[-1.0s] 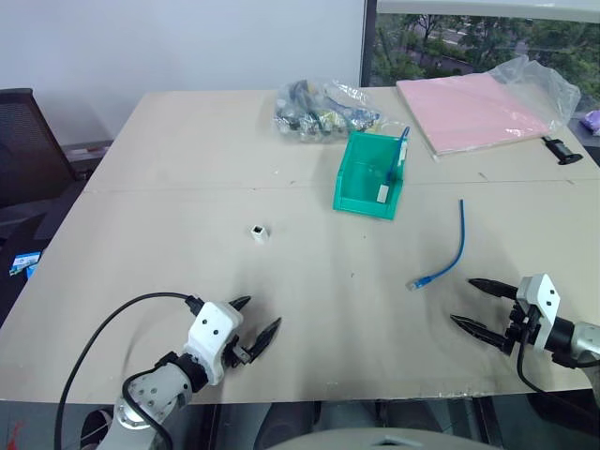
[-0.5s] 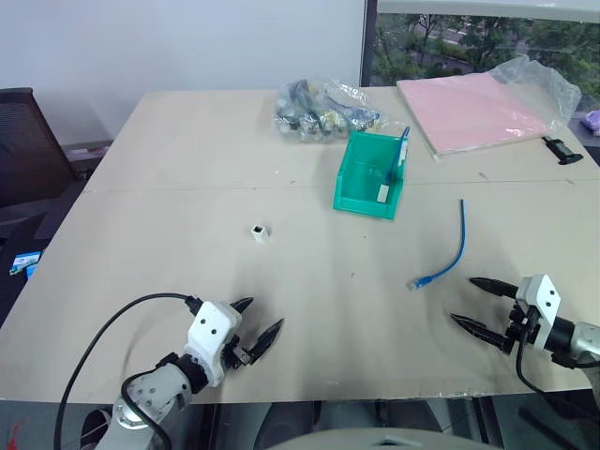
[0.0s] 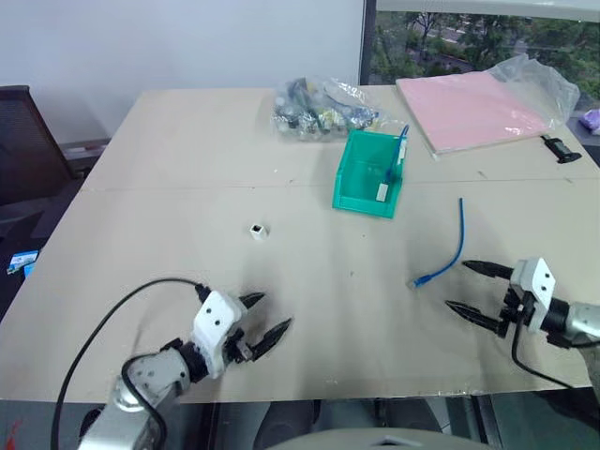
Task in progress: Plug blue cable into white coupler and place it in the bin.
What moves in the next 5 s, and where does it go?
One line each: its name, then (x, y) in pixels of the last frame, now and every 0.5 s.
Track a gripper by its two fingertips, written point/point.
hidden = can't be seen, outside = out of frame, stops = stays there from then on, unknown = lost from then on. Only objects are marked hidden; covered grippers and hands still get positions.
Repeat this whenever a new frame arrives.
blue network cable: (457, 256) (457, 256) (459, 262) (394, 235) (394, 235) (394, 235) (400, 232) (410, 227) (420, 221) (452, 208) (452, 193)
left gripper: (265, 293)/(292, 319) (316, 277)/(326, 323) (313, 283)/(320, 332) (299, 261)/(309, 300) (316, 250)/(324, 274) (343, 243)/(346, 252) (354, 242)/(356, 247) (367, 241)/(369, 245) (380, 239)/(382, 242) (340, 223)/(360, 239) (243, 236)/(279, 246)
right gripper: (461, 262)/(444, 301) (419, 255)/(419, 298) (413, 274)/(414, 280) (352, 237)/(352, 247) (379, 243)/(369, 268) (412, 256)/(390, 288) (413, 251)/(392, 277) (402, 239)/(389, 255) (391, 227)/(385, 232) (418, 210)/(414, 214) (420, 194)/(416, 198)

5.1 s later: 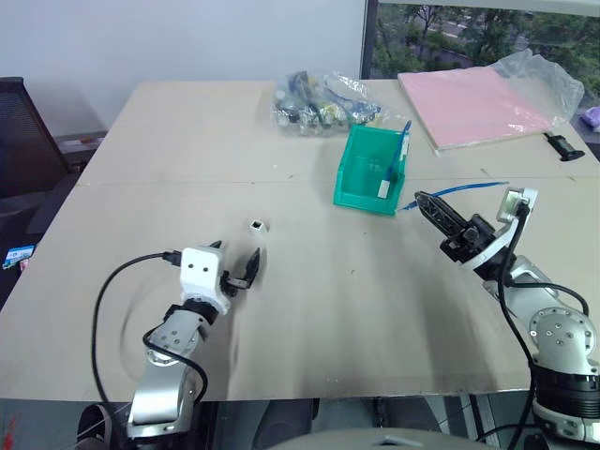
blue network cable: (450, 190) (447, 190) (430, 192) (411, 196) (402, 206) (407, 210) (392, 204) (381, 204) (369, 204) (385, 135) (376, 124)
white coupler: (258, 232) (258, 232) (315, 247) (357, 263) (361, 267) (359, 268) (358, 269) (355, 271) (352, 273) (352, 196) (361, 170)
left gripper: (221, 241)/(260, 247) (250, 217)/(281, 226) (323, 243)/(331, 252) (368, 262)/(371, 275) (371, 266)/(374, 280) (369, 267)/(372, 280) (368, 268)/(371, 282) (365, 270)/(369, 288) (362, 271)/(367, 293) (313, 212)/(337, 242) (293, 172)/(330, 194)
right gripper: (419, 191)/(414, 195) (415, 191)/(411, 195) (388, 212)/(384, 218) (365, 234)/(362, 242) (359, 250)/(357, 260) (361, 254)/(360, 264) (354, 255)/(353, 265) (349, 256)/(348, 265) (344, 257)/(343, 264) (356, 168)/(355, 174) (374, 120)/(370, 125)

